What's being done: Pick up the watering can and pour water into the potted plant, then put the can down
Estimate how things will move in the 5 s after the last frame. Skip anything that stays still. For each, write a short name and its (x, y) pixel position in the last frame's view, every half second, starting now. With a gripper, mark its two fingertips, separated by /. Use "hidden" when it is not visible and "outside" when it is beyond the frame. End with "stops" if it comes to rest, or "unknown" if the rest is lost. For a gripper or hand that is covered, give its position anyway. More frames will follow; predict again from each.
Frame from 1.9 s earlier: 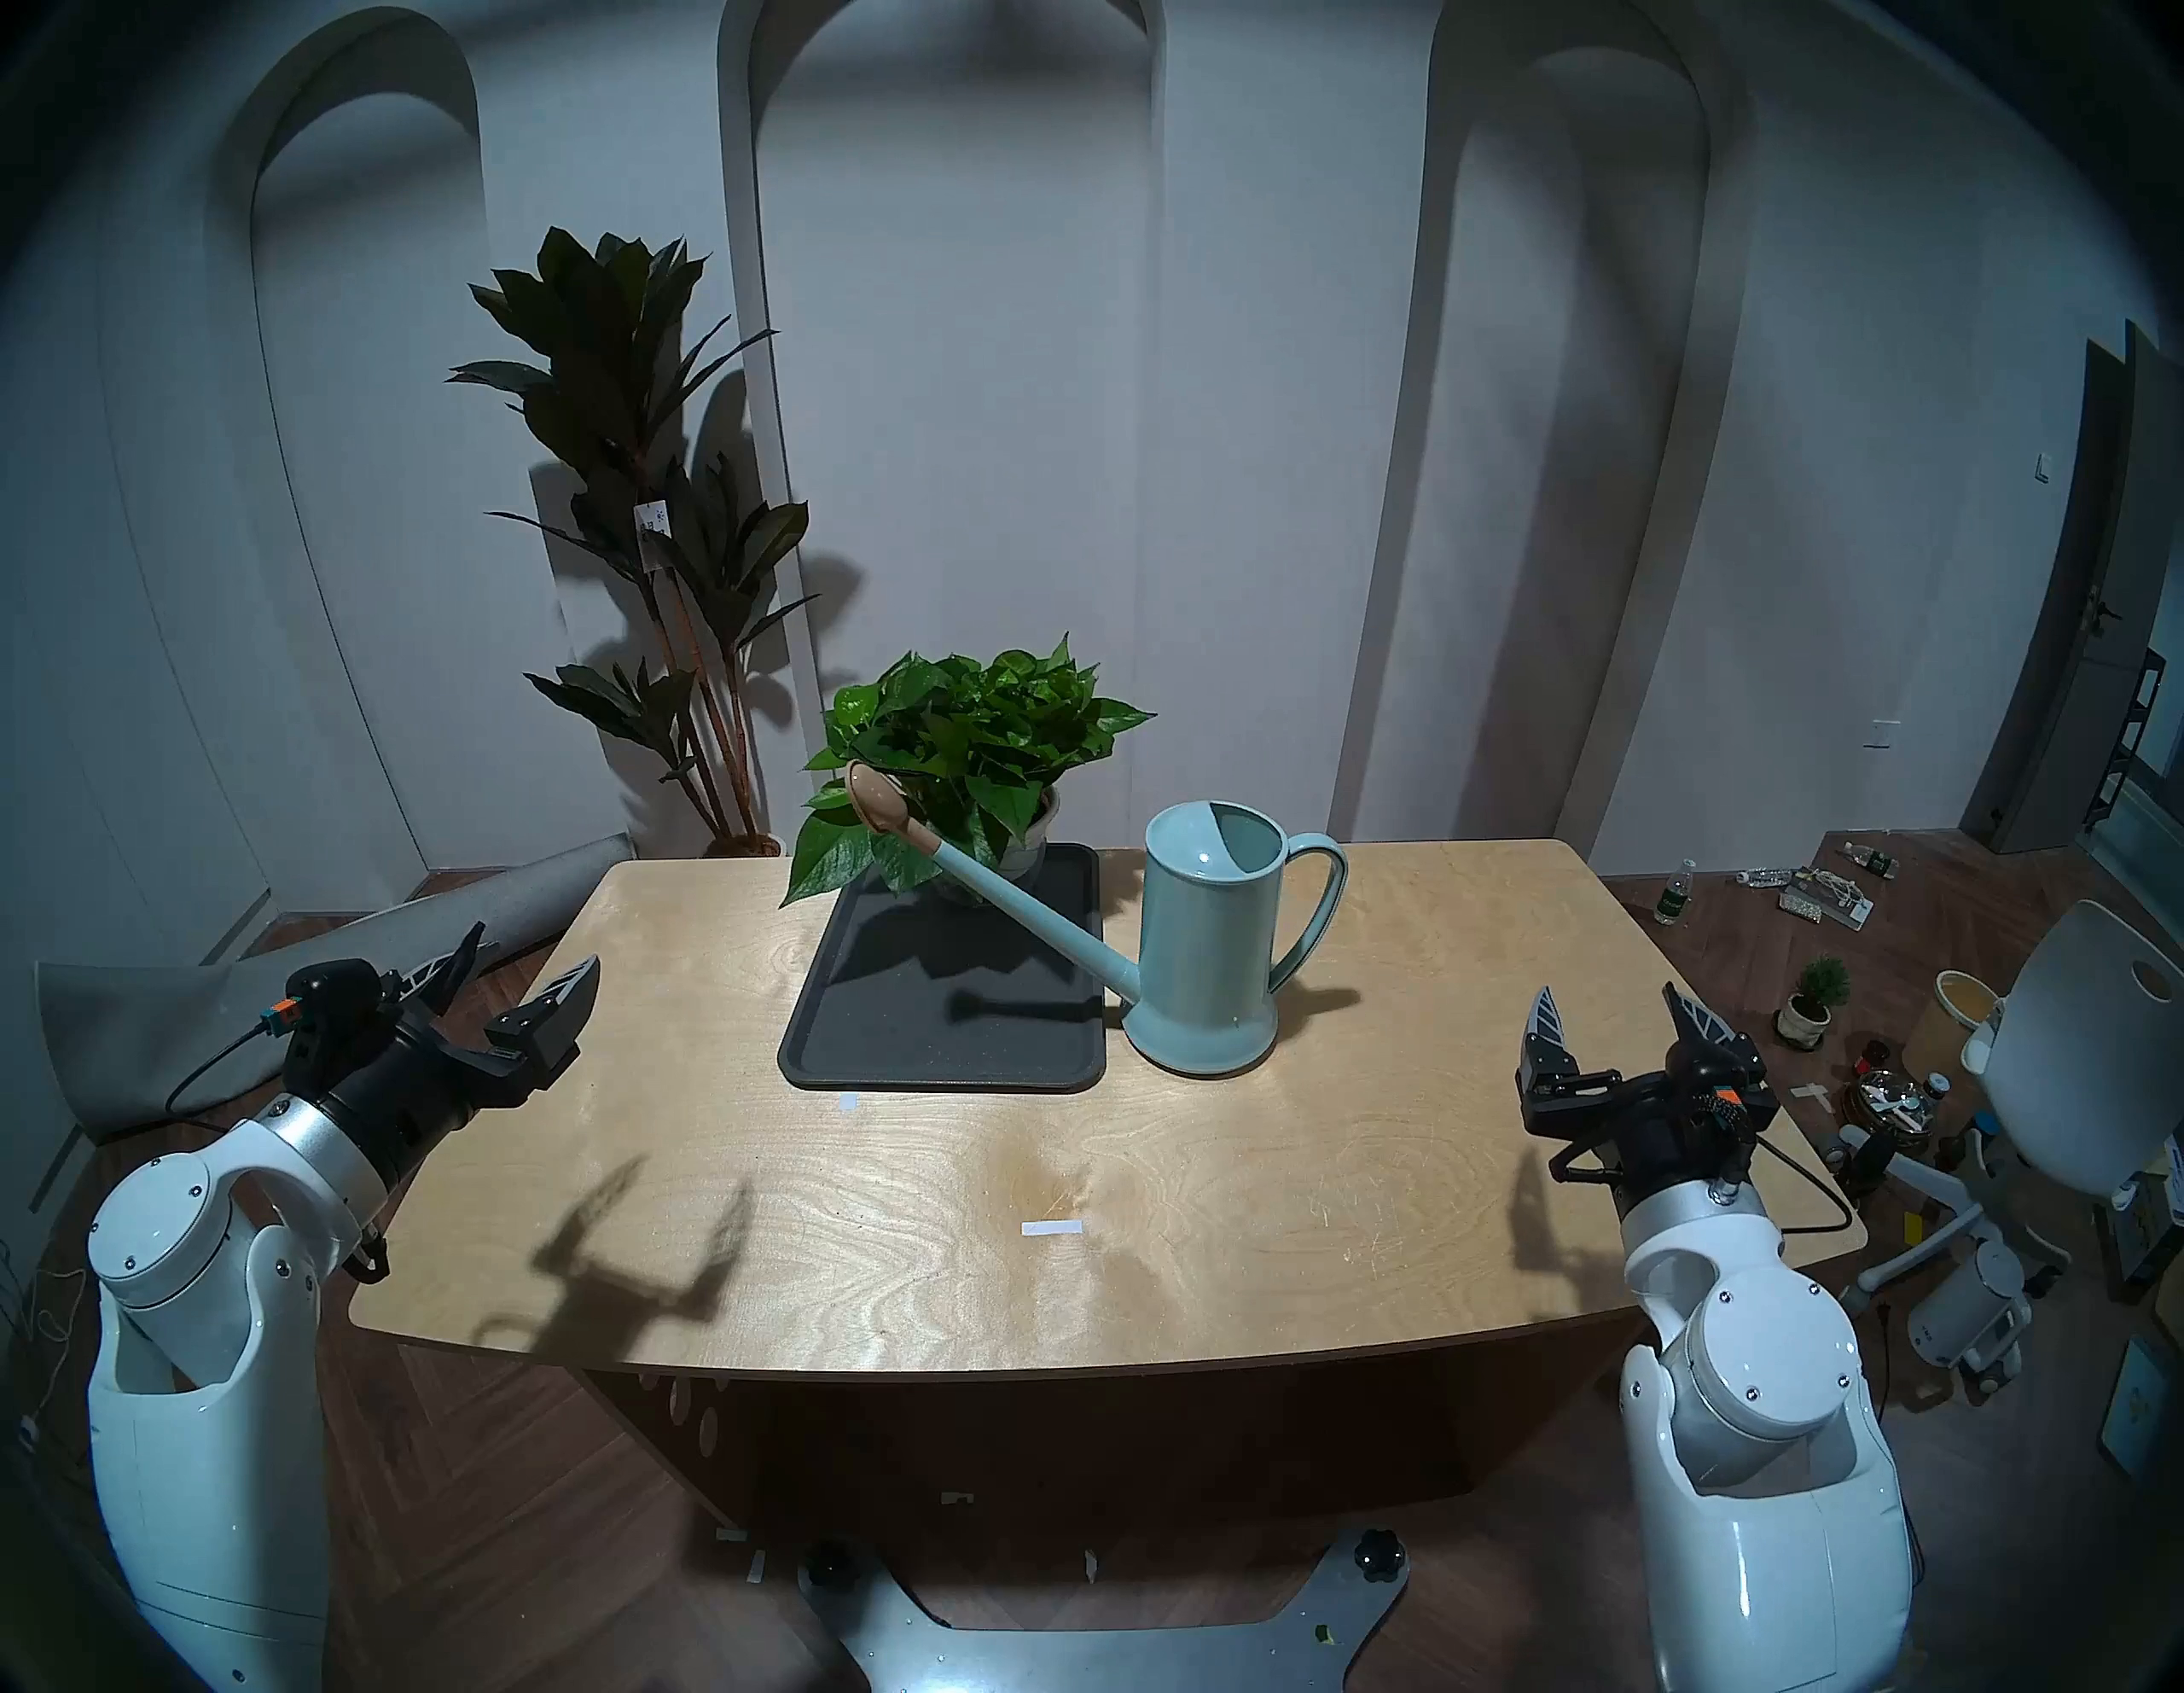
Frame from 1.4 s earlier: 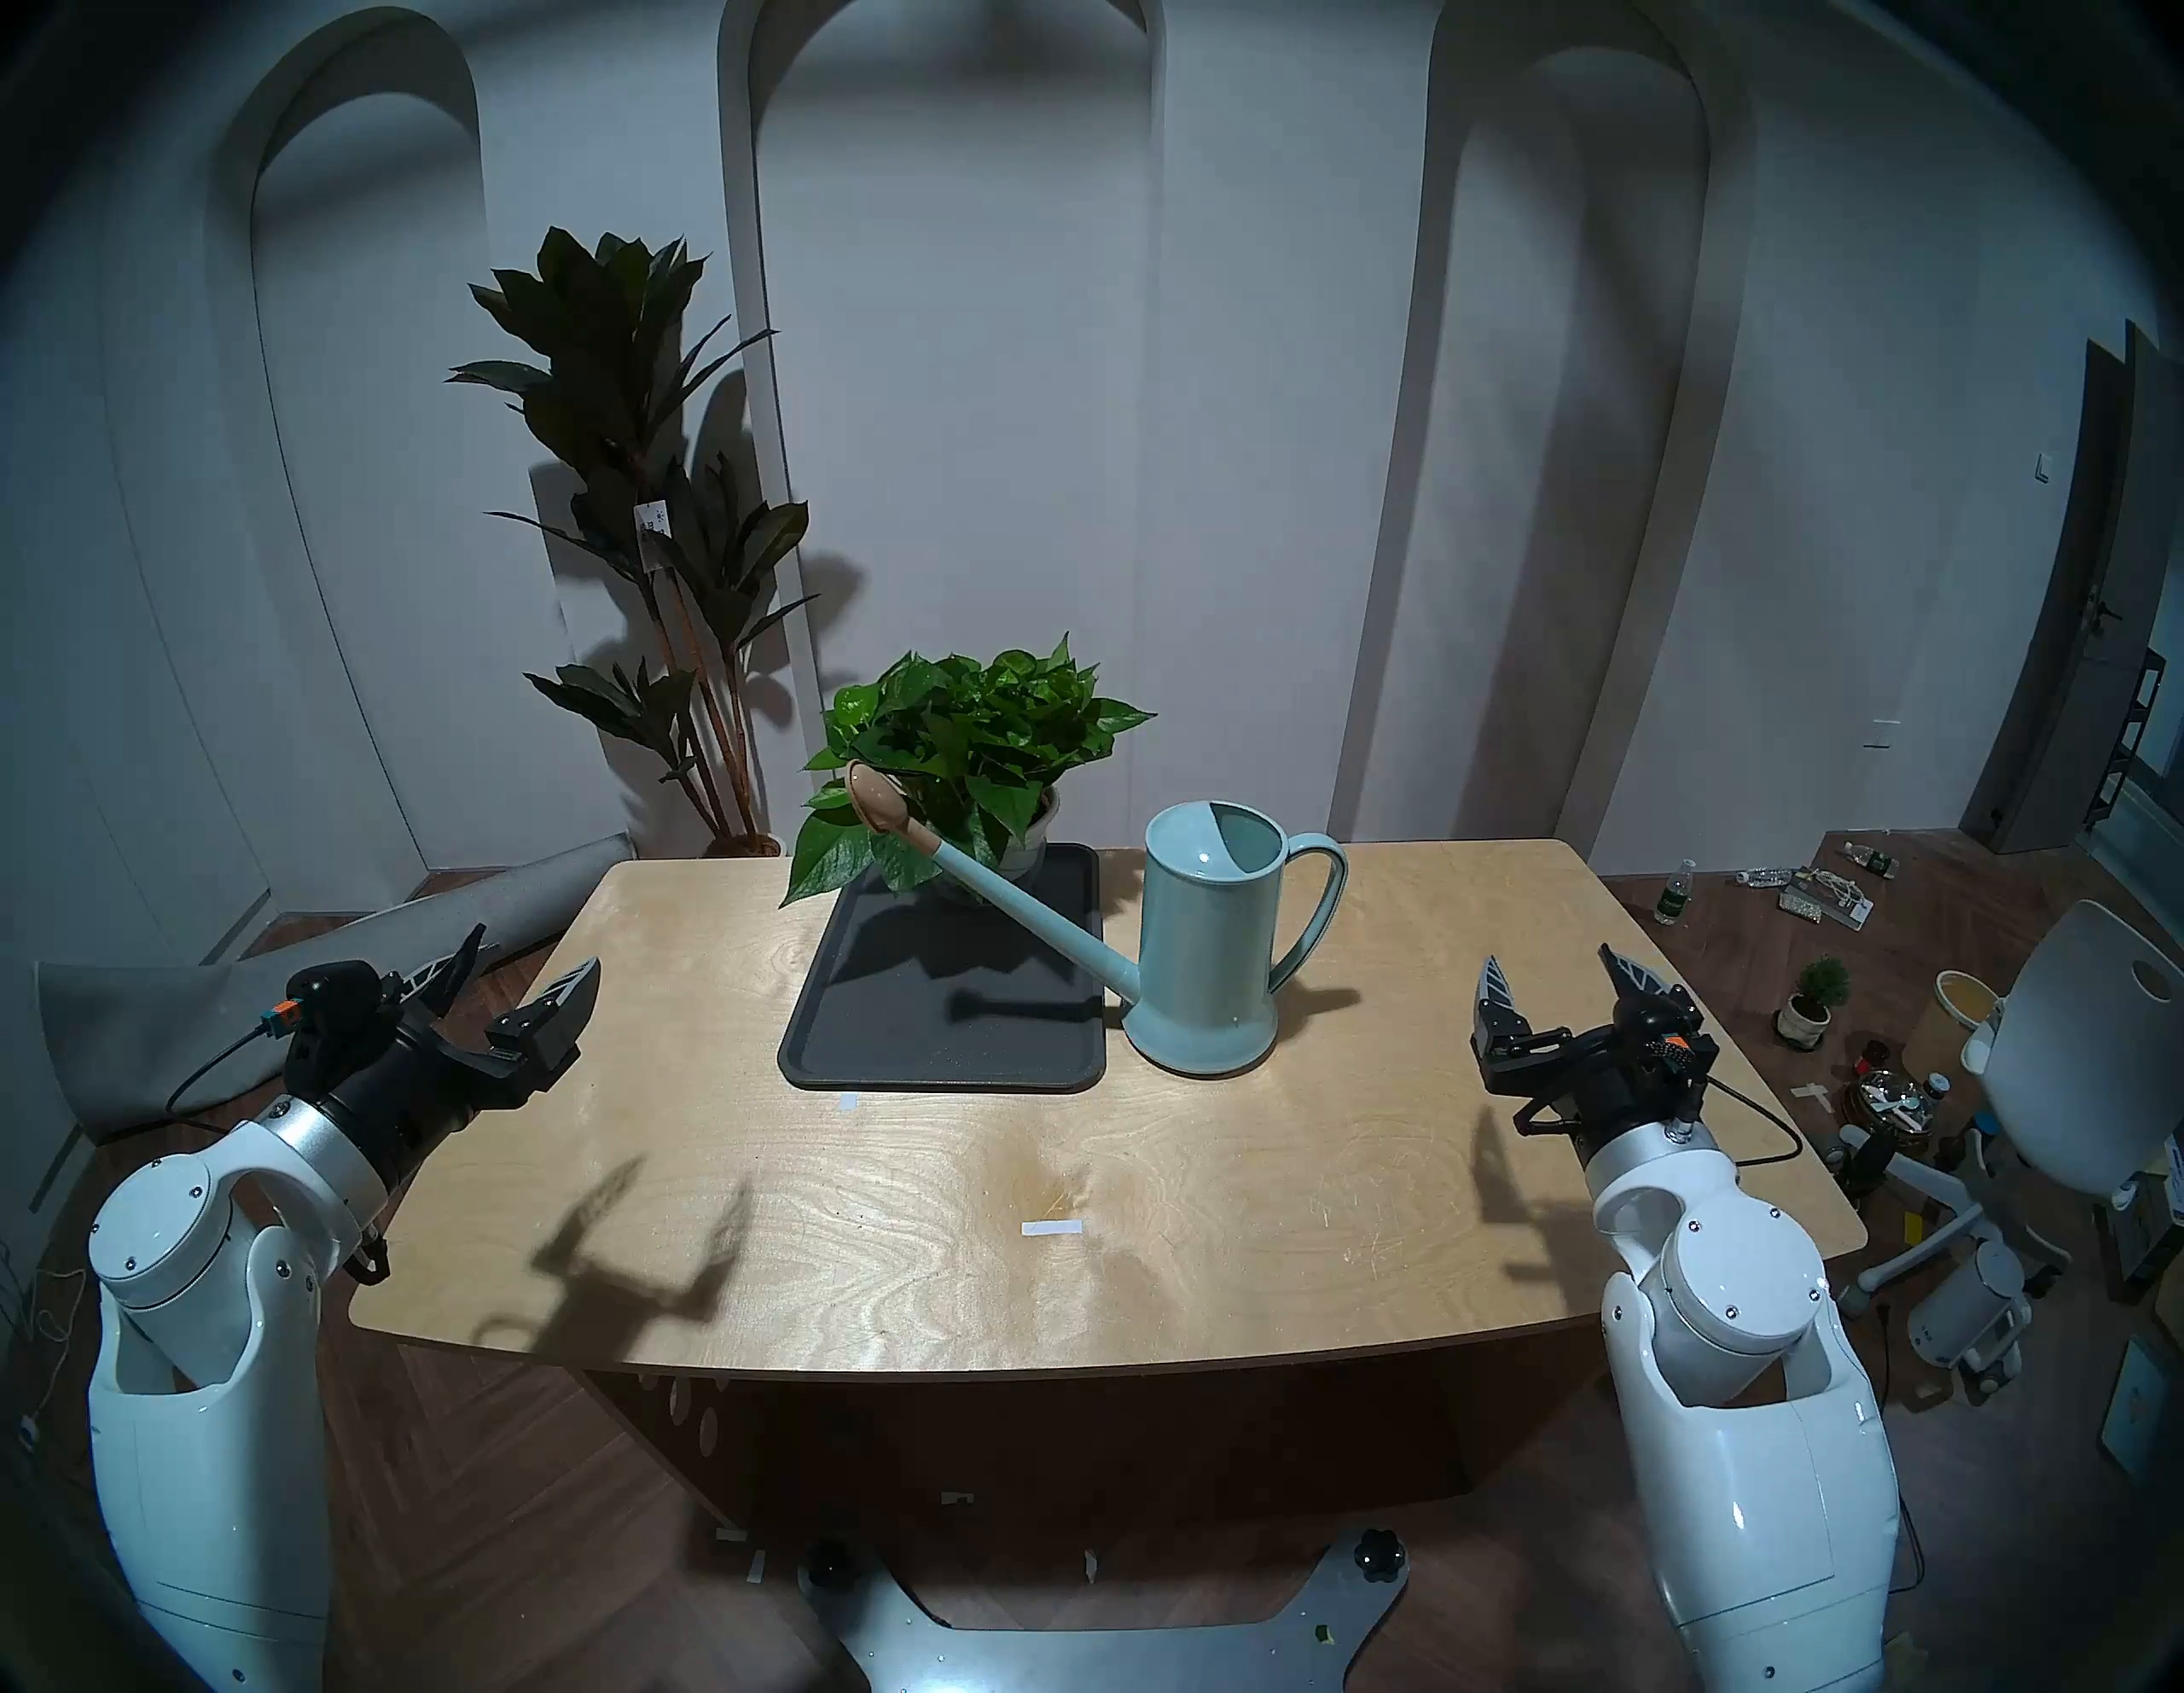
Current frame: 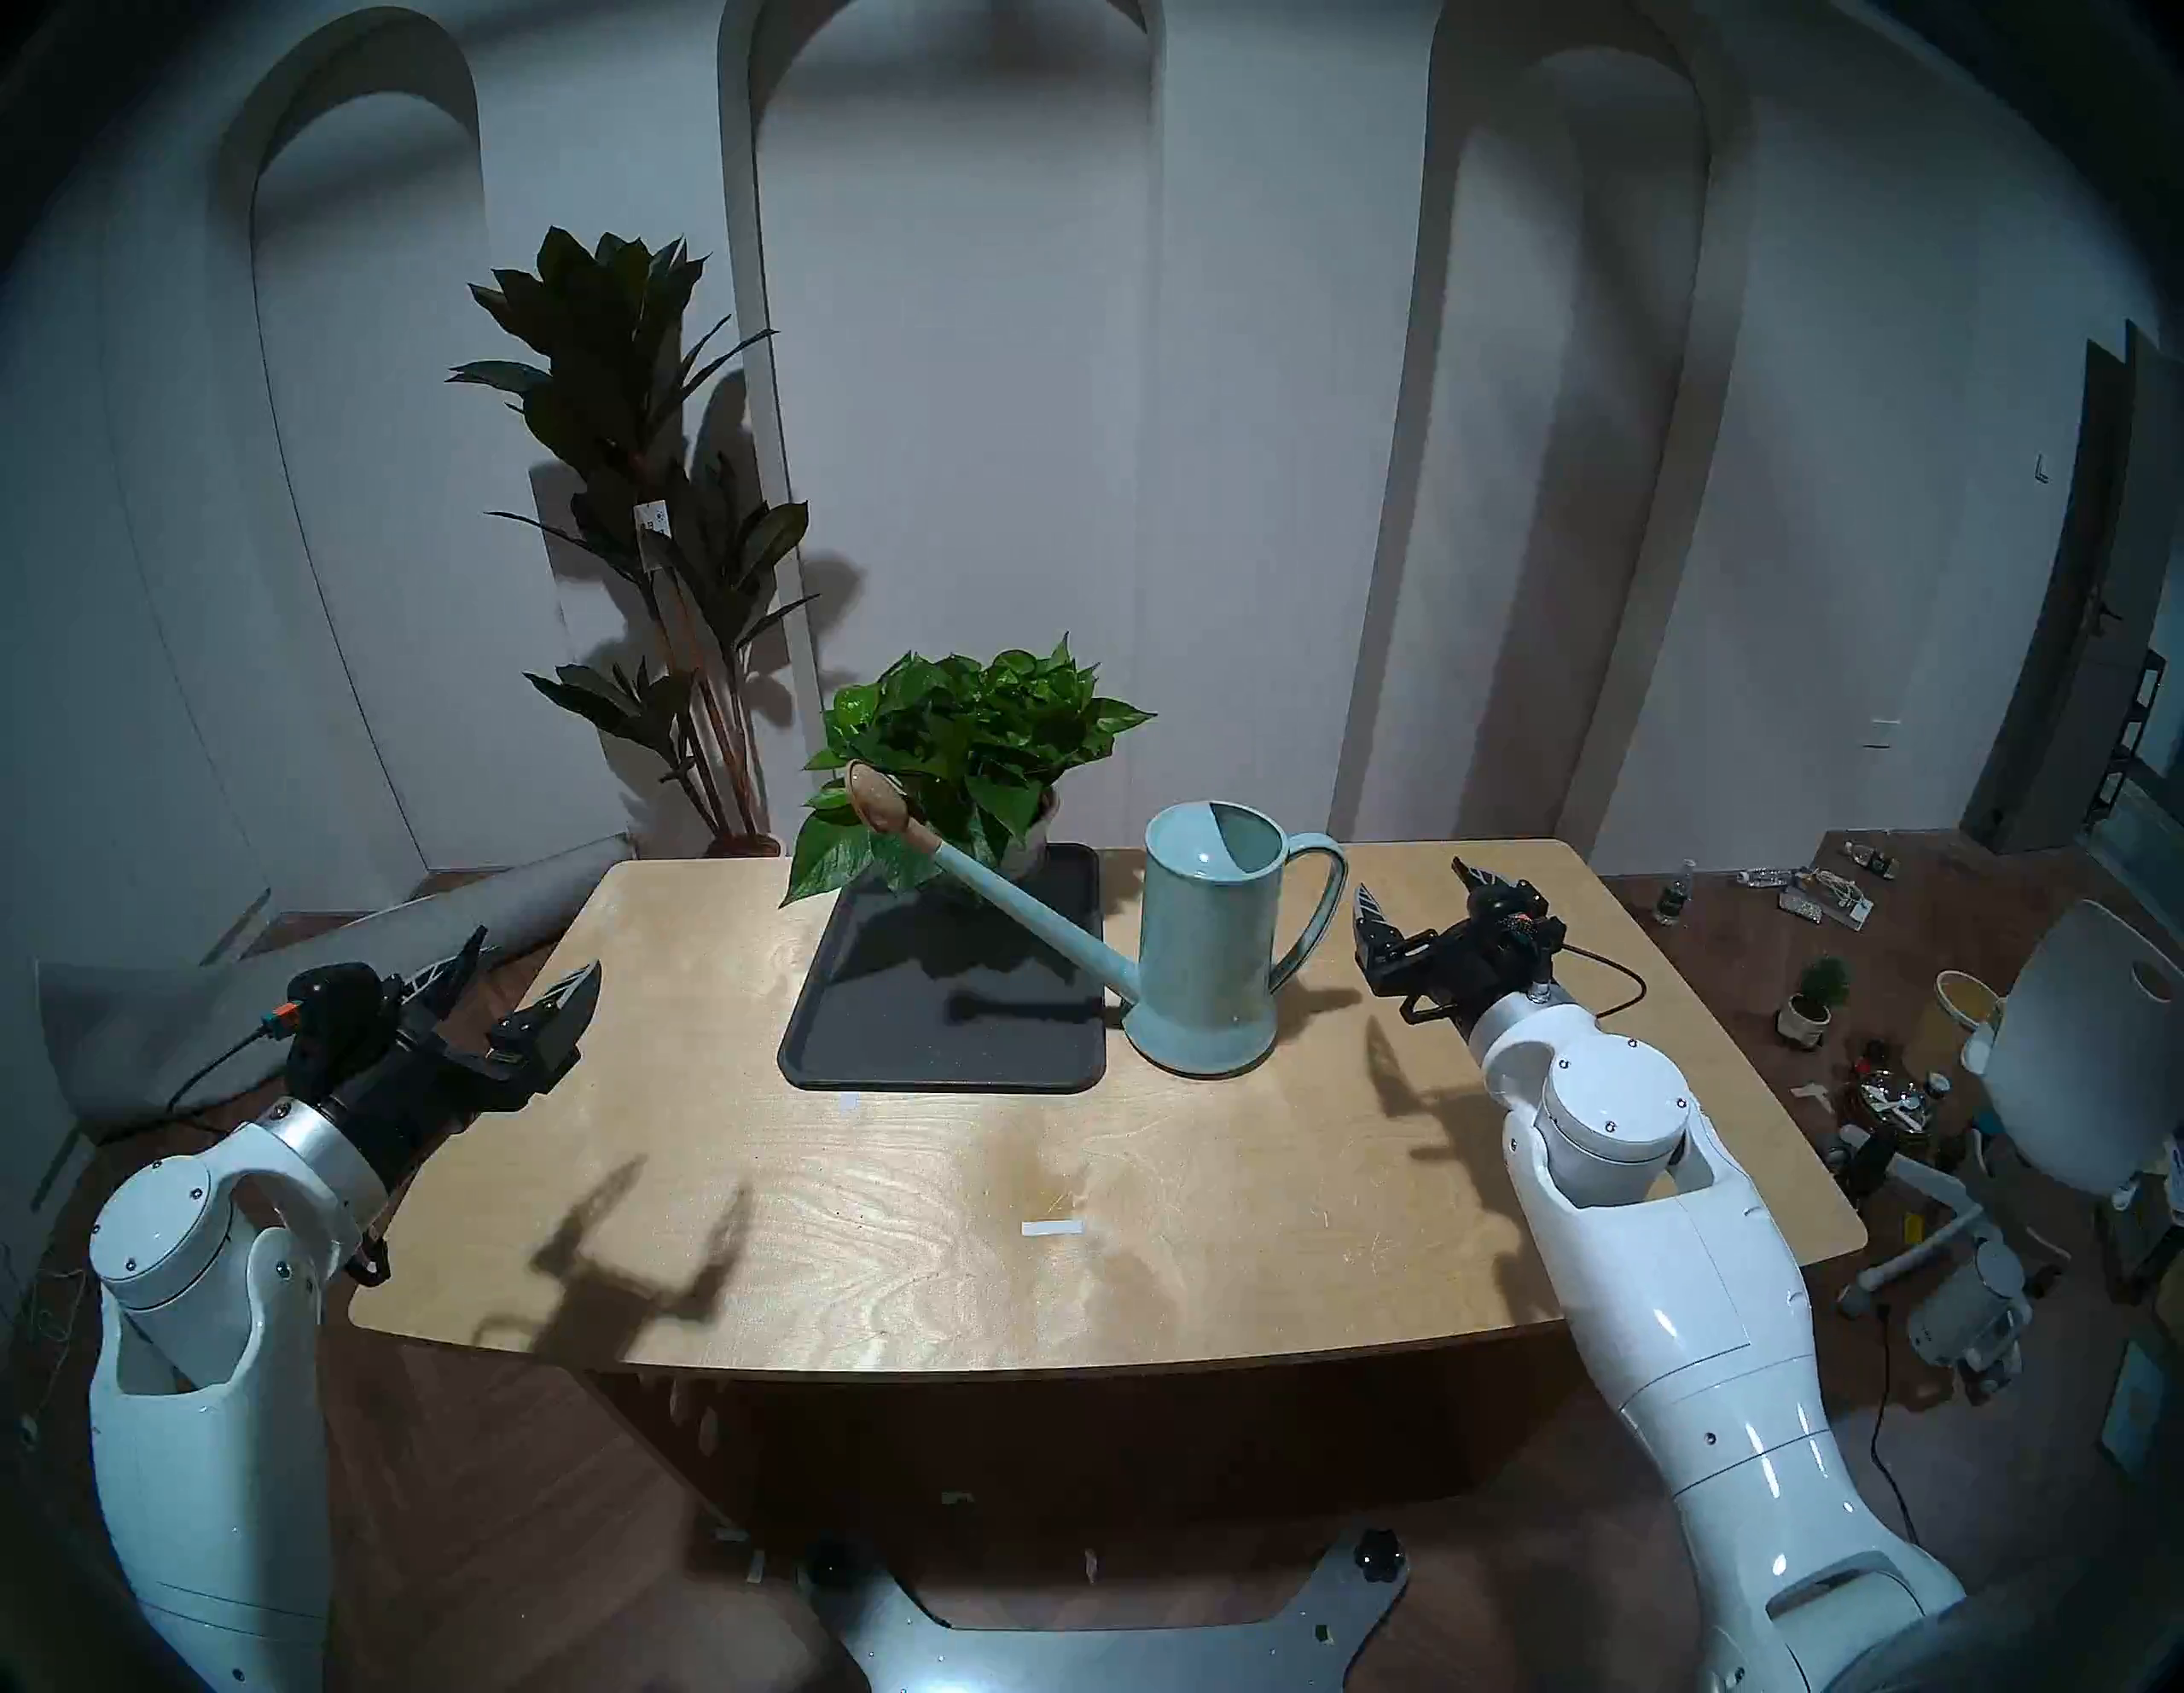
light blue watering can: (1167, 928) (1164, 928) (1161, 928) (1155, 927) (1151, 925) (1175, 907) (1219, 914) (1263, 928) (1301, 945) (1344, 914) (1391, 846)
robot's right gripper: (1430, 862)/(1342, 884) (1350, 846)/(1266, 873) (1375, 829)/(1292, 852) (1343, 827)/(1264, 854) (1336, 809)/(1258, 833) (1341, 809)/(1267, 828) (1332, 817)/(1322, 818) (1412, 837)/(1403, 838) (1460, 844)/(1450, 843) (1528, 806)/(1518, 804) (1587, 726)/(1576, 723)

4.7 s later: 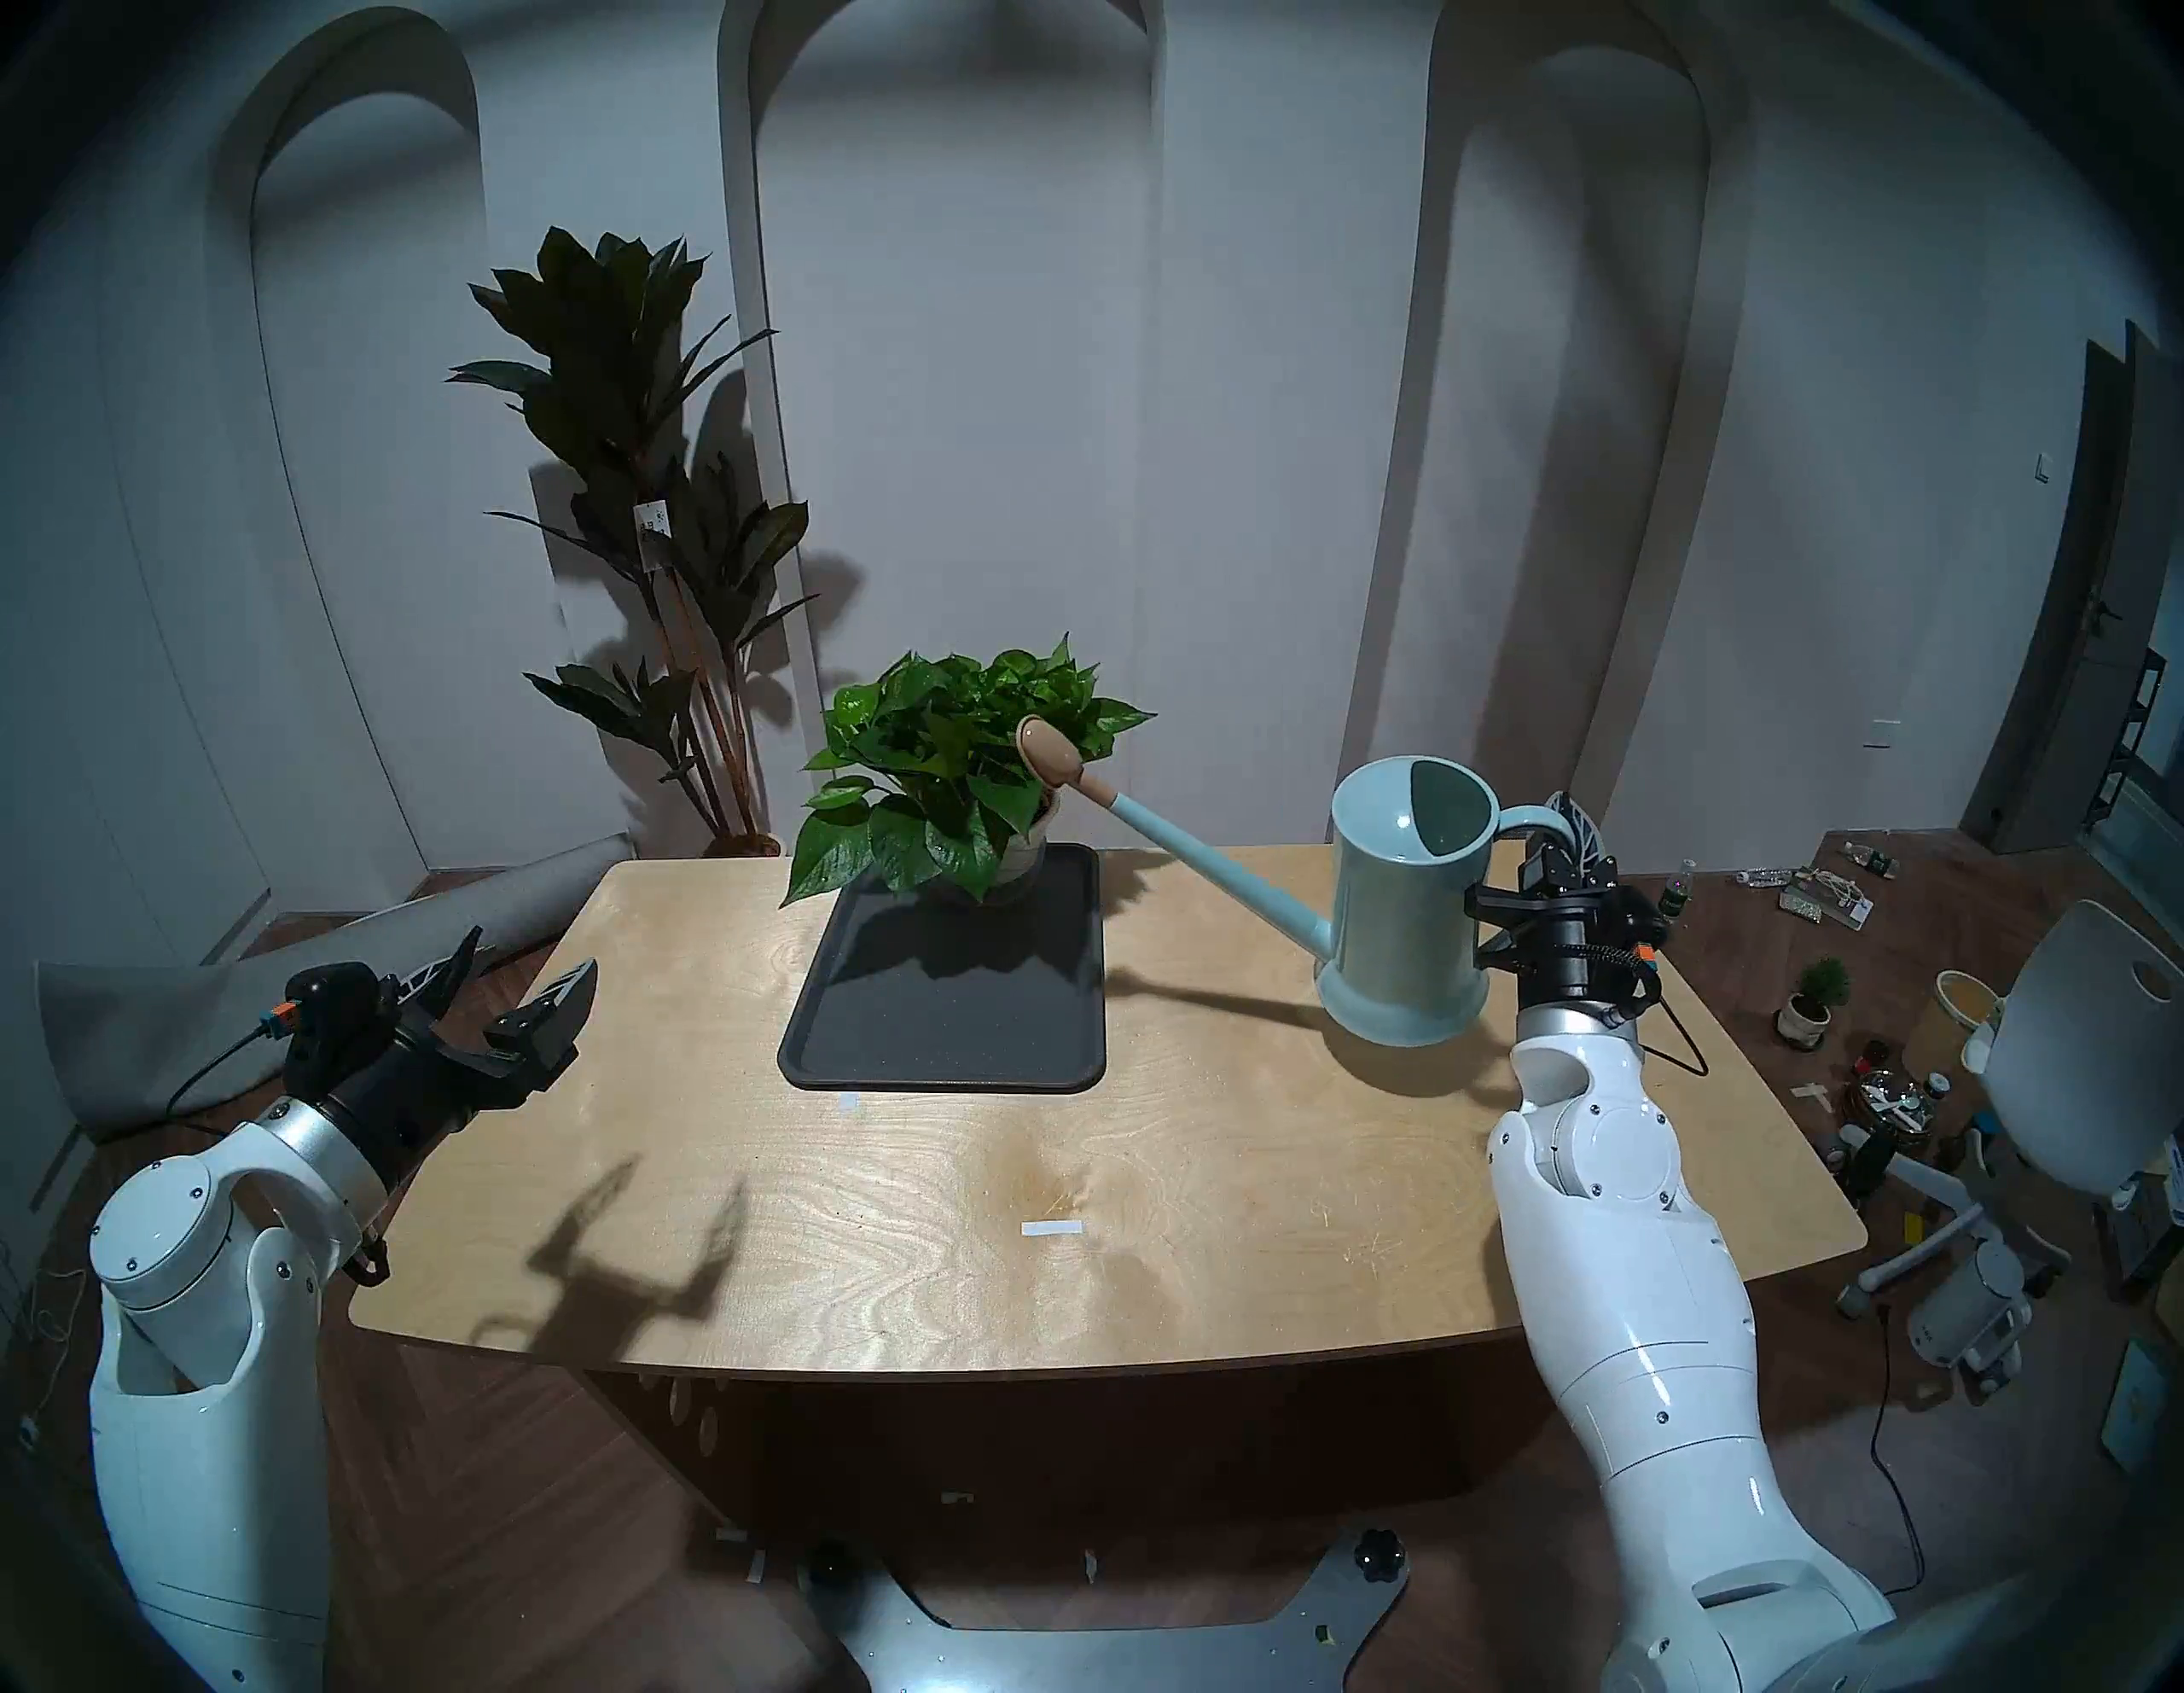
light blue watering can: (1362, 891) (1410, 817) (1430, 772) (1428, 745) (1396, 741) (1383, 726) (1375, 708) (1363, 686) (1351, 650) (1370, 608) (1365, 587)
robot's right gripper: (1551, 785)/(1540, 783) (1605, 695)/(1594, 693) (1613, 636)/(1602, 635) (1595, 599)/(1584, 599) (1560, 593)/(1549, 592) (1495, 602)/(1485, 602) (1506, 577)/(1495, 577) (1506, 531)/(1495, 531) (1477, 481)/(1466, 483) (1494, 417)/(1481, 421) (1480, 382)/(1469, 388)

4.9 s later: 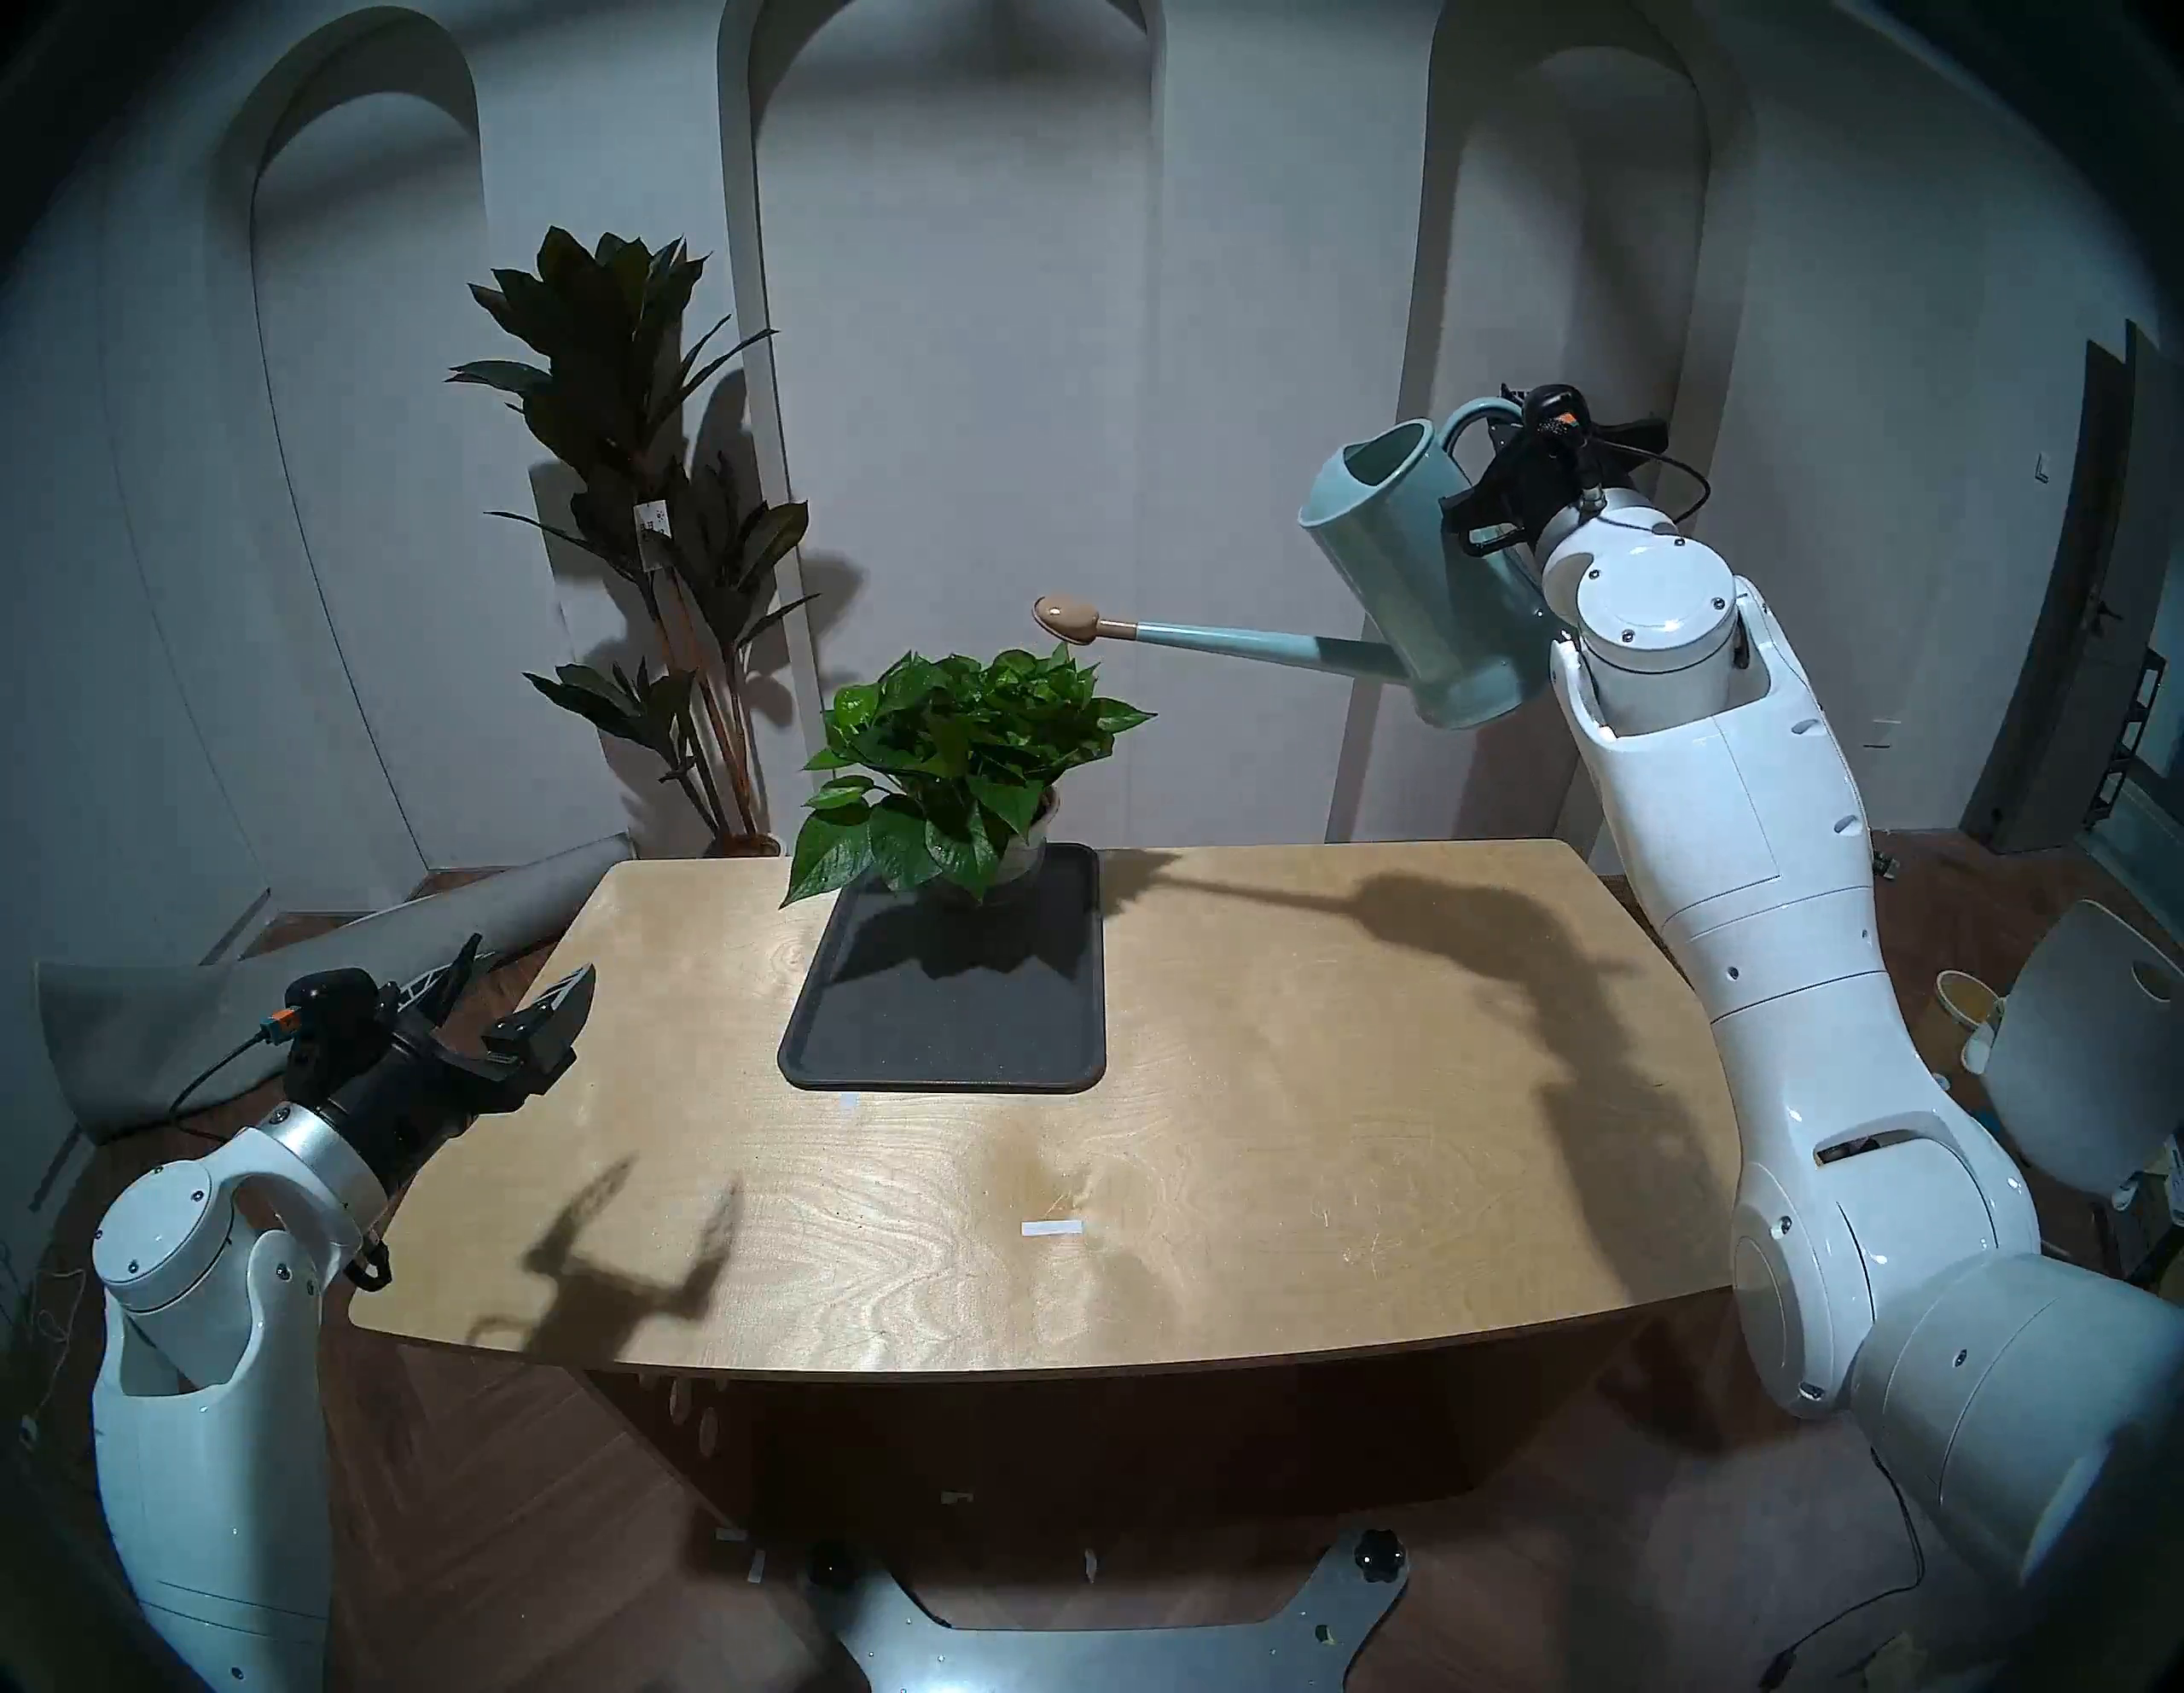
light blue watering can: (1386, 584) (1283, 601) (1235, 577) (1282, 573) (1329, 568) (1328, 544) (1279, 535) (1262, 543) (1272, 548) (1282, 554) (1344, 616)
robot's right gripper: (1494, 383)/(1482, 388) (1368, 396)/(1358, 402) (1311, 368)/(1301, 375) (1425, 316)/(1415, 323) (1450, 381)/(1441, 387) (1405, 338)/(1395, 344) (1386, 356)/(1376, 361) (1307, 315)/(1297, 320) (1363, 257)/(1352, 262) (1409, 347)/(1397, 351) (1519, 460)/(1507, 461)

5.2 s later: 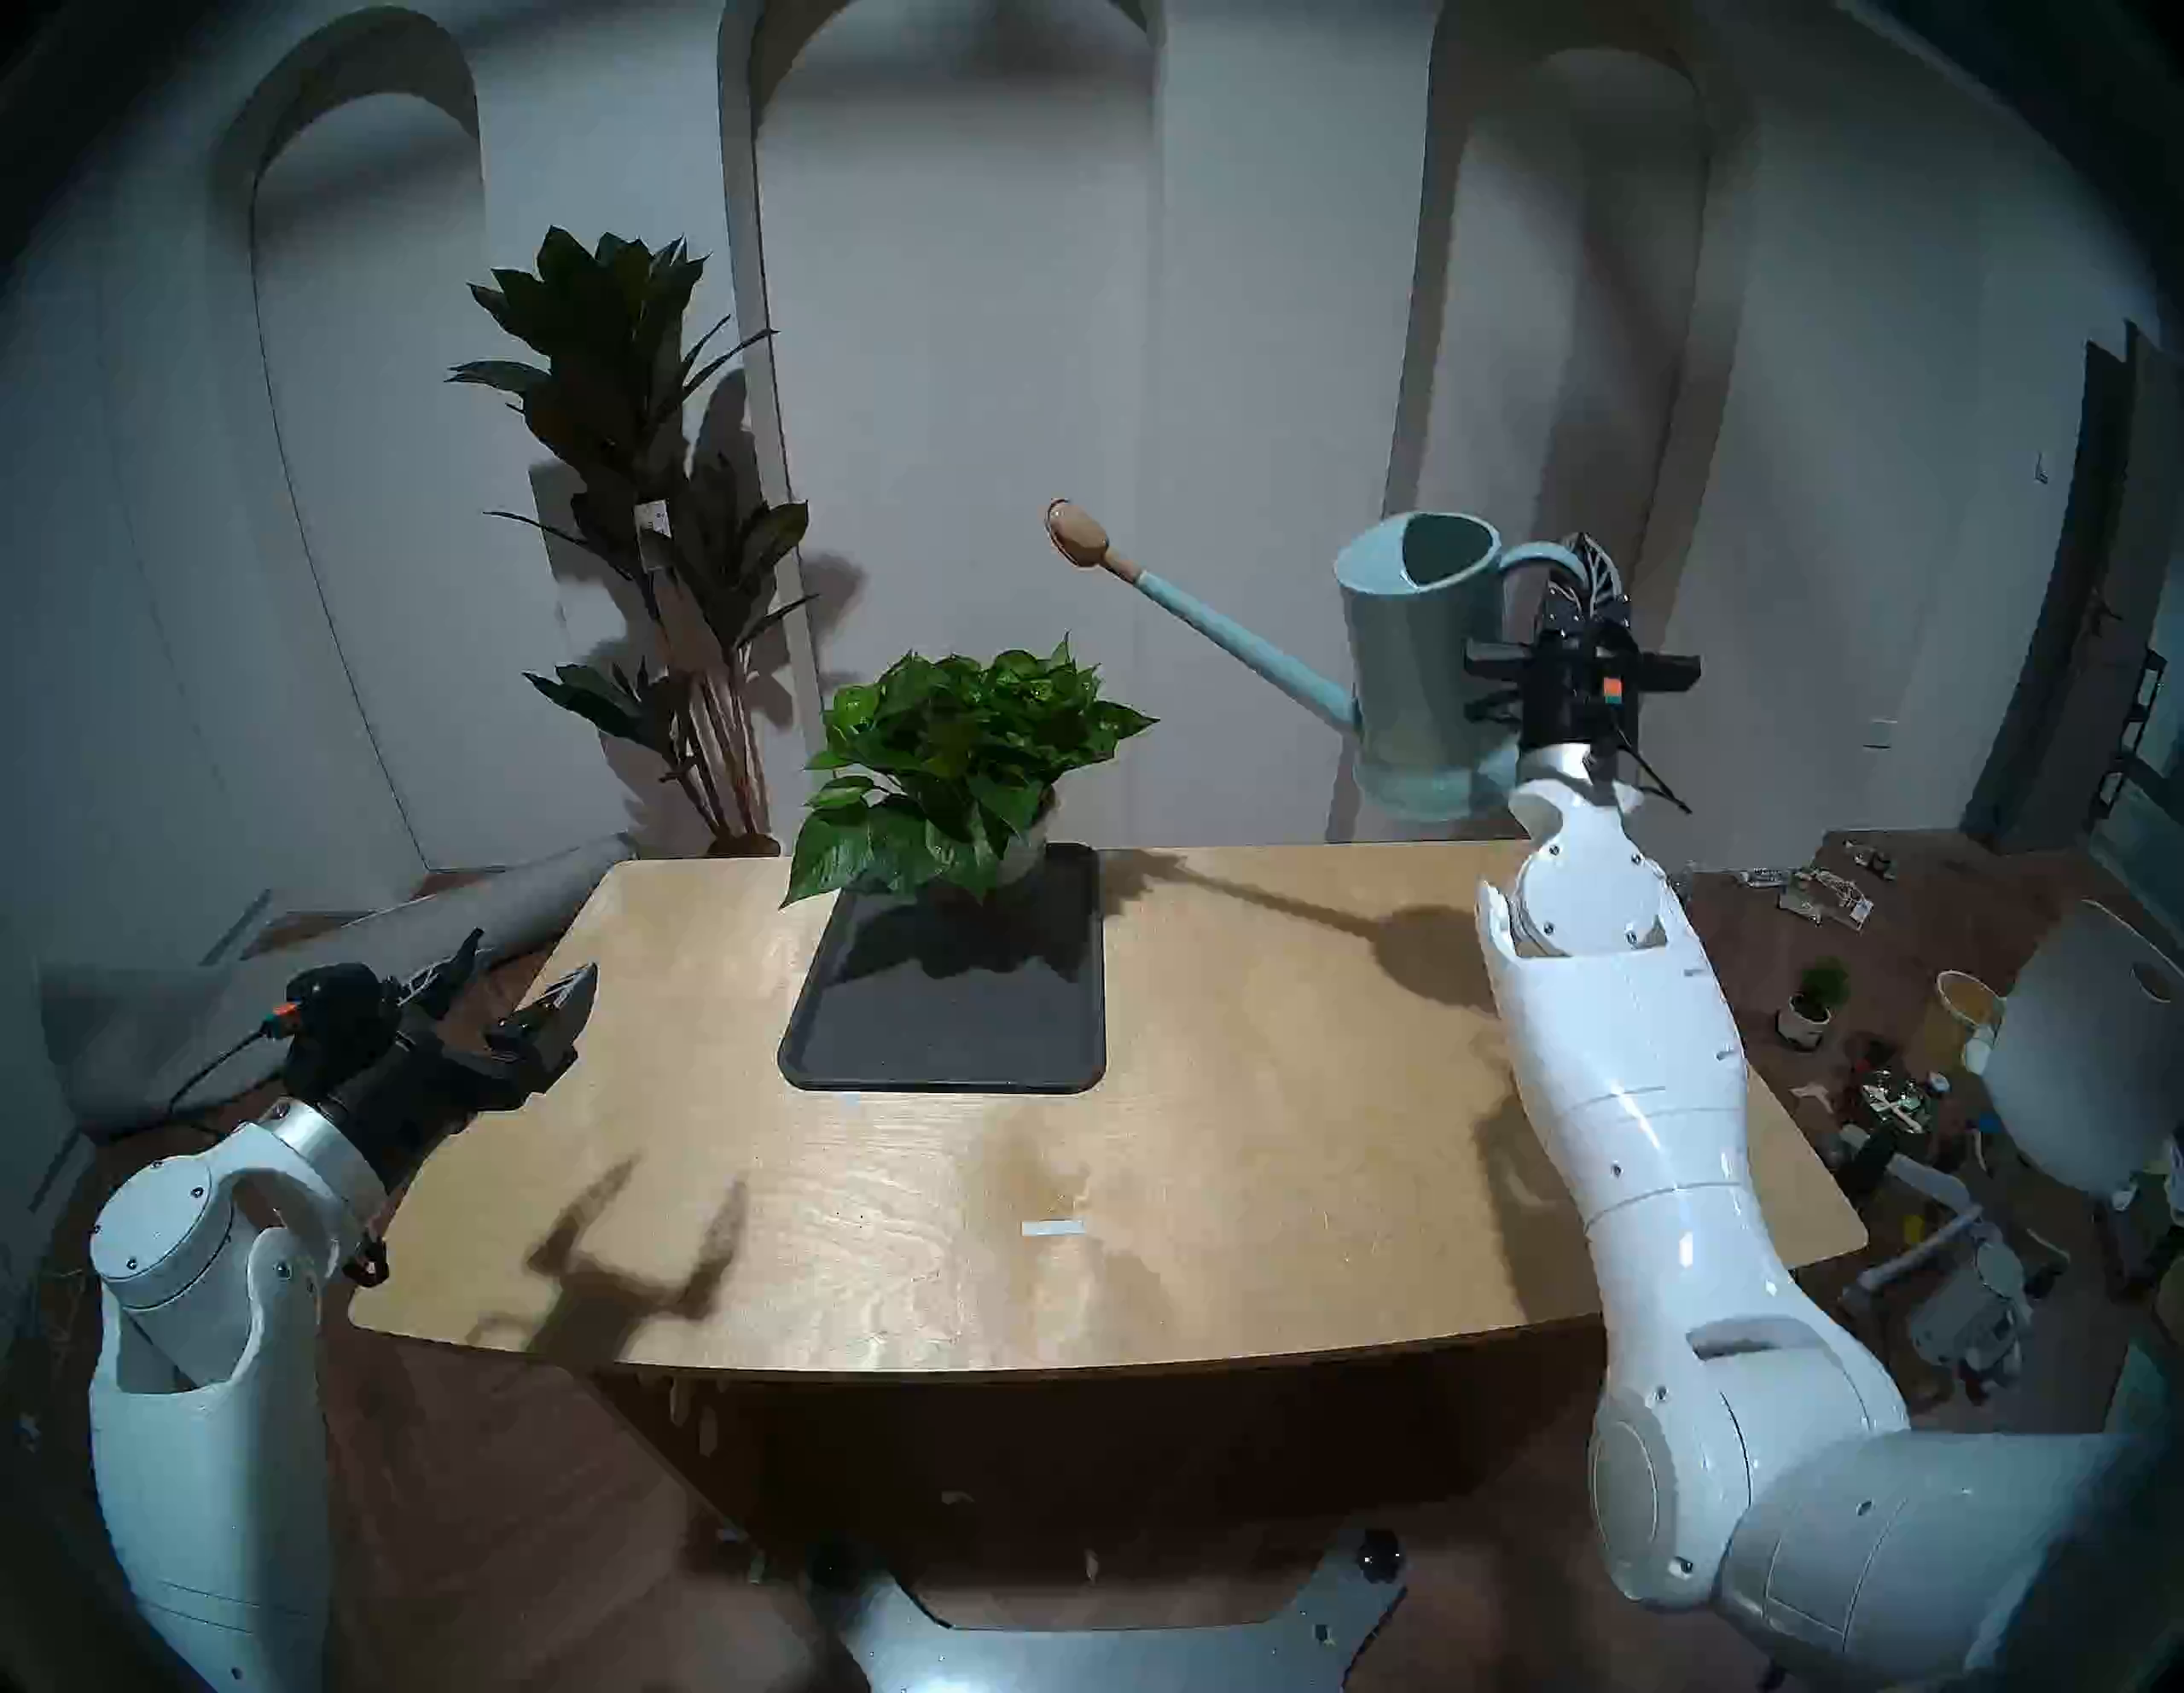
light blue watering can: (1382, 655) (1389, 744) (1429, 839) (1464, 942) (1402, 980) (1343, 997) (1335, 1001) (1327, 1004) (1323, 1008) (1337, 1014) (1350, 1020)
robot's right gripper: (1566, 521)/(1554, 520) (1594, 639)/(1582, 637) (1658, 743)/(1646, 739) (1703, 881)/(1693, 877) (1602, 894)/(1593, 891) (1516, 914)/(1508, 912) (1507, 898)/(1498, 896) (1495, 863)/(1468, 860) (1588, 924)/(1501, 910) (1615, 972)/(1529, 952) (1595, 1018)/(1513, 992)

